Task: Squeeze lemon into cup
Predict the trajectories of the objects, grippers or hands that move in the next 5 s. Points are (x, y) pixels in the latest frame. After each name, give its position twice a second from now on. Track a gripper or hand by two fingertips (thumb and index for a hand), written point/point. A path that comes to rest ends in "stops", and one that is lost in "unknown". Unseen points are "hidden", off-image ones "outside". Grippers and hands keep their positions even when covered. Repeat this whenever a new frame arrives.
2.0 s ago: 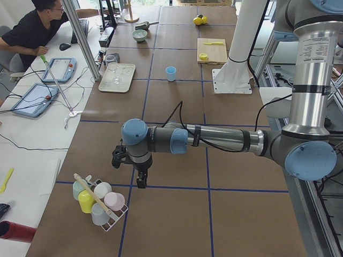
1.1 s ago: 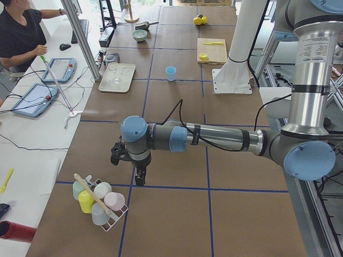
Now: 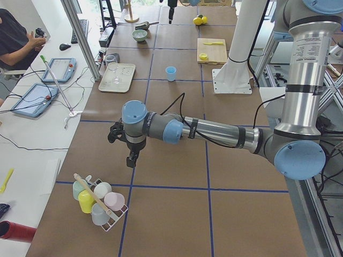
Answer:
yellow lemon slice: (203, 55) (203, 55) (203, 55) (203, 55) (203, 55) (203, 55) (203, 55) (203, 55) (203, 55) (201, 53) (198, 51)
human hand on the left: (33, 33)/(45, 38) (33, 32)/(44, 36) (23, 21)/(30, 21) (11, 8)/(14, 5) outside outside outside outside (25, 27)/(30, 32) (32, 39)/(38, 42) (31, 29)/(39, 29)
human hand on the right: (39, 36)/(43, 35) (40, 34)/(43, 32) (40, 38)/(44, 38) (41, 43)/(44, 45) (41, 44)/(44, 46) (41, 44)/(44, 47) (41, 44)/(44, 47) (40, 44)/(44, 47) (38, 43)/(42, 46) (33, 37)/(30, 34) (35, 35)/(37, 35)
robot's left gripper: (133, 163)/(140, 147) (134, 154)/(141, 139) (135, 153)/(142, 138) stops
robot's right gripper: (172, 26)/(173, 22) (187, 41)/(188, 37) (198, 53)/(199, 47) (202, 57)/(202, 51) (204, 58)/(204, 52) (204, 59)/(205, 53) (204, 58)/(204, 55) (204, 58)/(204, 54) (204, 56)/(204, 53) (204, 54)/(204, 51) (200, 50)/(200, 48)

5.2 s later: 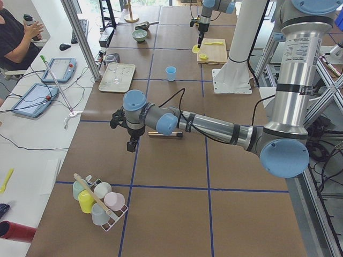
yellow lemon slice: (196, 49) (186, 51) (176, 54) (170, 58) (168, 63) (169, 65) (170, 66) (170, 68) hidden hidden hidden
human hand on the left: (31, 24)/(39, 22) (40, 30)/(46, 30) (49, 36)/(54, 38) (51, 37)/(55, 40) (51, 37)/(55, 40) outside outside outside outside outside outside
human hand on the right: (36, 35)/(41, 36) (63, 24)/(67, 24) (89, 14)/(93, 12) (95, 10)/(99, 8) (94, 10)/(99, 7) outside outside outside outside outside outside
robot's left gripper: (133, 150)/(141, 135) (133, 150)/(141, 135) (133, 151)/(141, 136) (133, 151)/(141, 136) (133, 151)/(141, 136) (133, 151)/(141, 136) (133, 151)/(141, 136) (133, 151)/(141, 136) (133, 150)/(140, 135) (136, 142)/(141, 128) (145, 134)/(149, 120)
robot's right gripper: (198, 48)/(198, 46) (190, 47)/(191, 45) (180, 51)/(181, 49) (171, 58)/(173, 56) (169, 62)/(171, 60) (171, 65)/(173, 62) (172, 66)/(173, 62) (171, 66)/(173, 62) (171, 66)/(173, 61) (168, 59)/(170, 52) (166, 42)/(166, 35)

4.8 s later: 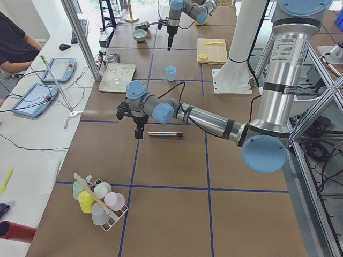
steel muddler with black tip: (166, 134) (166, 134) (166, 134) (166, 134) (166, 134) (166, 134) (166, 134) (166, 134) (166, 134) (165, 133) (160, 125)
robot's left gripper: (142, 137)/(146, 123) (147, 126)/(151, 114) (152, 126)/(155, 114) (155, 131)/(158, 119) (158, 133)/(161, 121) (157, 139)/(160, 127) (158, 138)/(160, 126) (159, 139)/(161, 128) (159, 141)/(161, 130) (160, 138)/(161, 134) (157, 131)/(158, 128)
robot's right gripper: (168, 48)/(168, 42) (163, 31)/(162, 24) (161, 16)/(159, 11) (163, 11)/(161, 6) stops

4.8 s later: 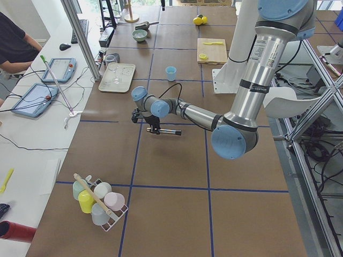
steel muddler with black tip: (164, 131) (152, 114) (145, 95) (147, 71) (155, 52) (159, 50) (162, 54) (166, 58) stops
robot's left gripper: (159, 135)/(160, 132) (150, 121)/(151, 118) (137, 95)/(139, 92) (142, 68)/(144, 66) (150, 50)/(151, 47) (155, 46)/(157, 43) (162, 52)/(164, 49) (163, 54)/(165, 52) stops
robot's right gripper: (163, 11)/(162, 6) (163, 11)/(162, 6) (163, 11)/(162, 6) (165, 11)/(164, 6) (165, 11)/(164, 6) (165, 10)/(163, 5) (166, 9)/(165, 4) (166, 4)/outside stops

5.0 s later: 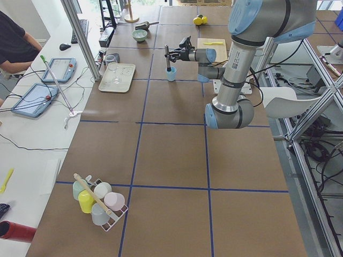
steel muddler with black tip: (168, 58) (170, 62) (170, 63) (170, 64) (170, 63) (170, 59) (170, 51) (164, 47) (156, 49) (158, 60) (159, 71)
human hand on the left: outside outside outside (10, 13)/(8, 9) (16, 13)/(15, 8) (23, 12)/(25, 6) (21, 12)/(23, 7) (19, 13)/(21, 8) (18, 13)/(19, 9) (17, 13)/(18, 8) (16, 14)/(16, 8)
robot's left gripper: (164, 56)/(166, 53) (167, 58)/(169, 56) (167, 61)/(169, 59) (167, 62)/(169, 60) (167, 61)/(169, 59) (167, 57)/(169, 55) (167, 48)/(170, 46) (163, 39)/(165, 37) (152, 45)/(156, 43) (156, 58)/(160, 56) (156, 69)/(159, 67)

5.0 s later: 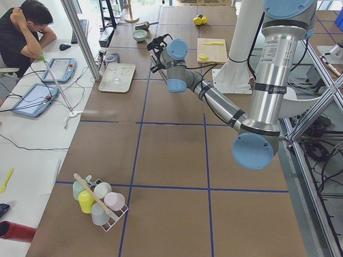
steel muddler with black tip: (160, 70) (154, 88) (155, 107) (159, 115) (163, 119) (168, 123) (172, 128) (171, 128) (170, 130) stops
human hand on the left: (16, 13)/(16, 8) (15, 15)/(15, 9) (15, 15)/(14, 10) (15, 16)/(14, 10) (14, 16)/(14, 10) (14, 16)/(13, 10) (21, 11)/(22, 4) (19, 12)/(21, 7) stops
robot's left gripper: (156, 69)/(160, 66) (148, 87)/(152, 84) (147, 107)/(150, 103) (154, 121)/(156, 118) (160, 126)/(161, 122) (161, 126)/(162, 123) (167, 131)/(167, 128) (166, 132)/(167, 129) (165, 132)/(165, 129) (164, 135)/(165, 128) (160, 132)/(162, 122)

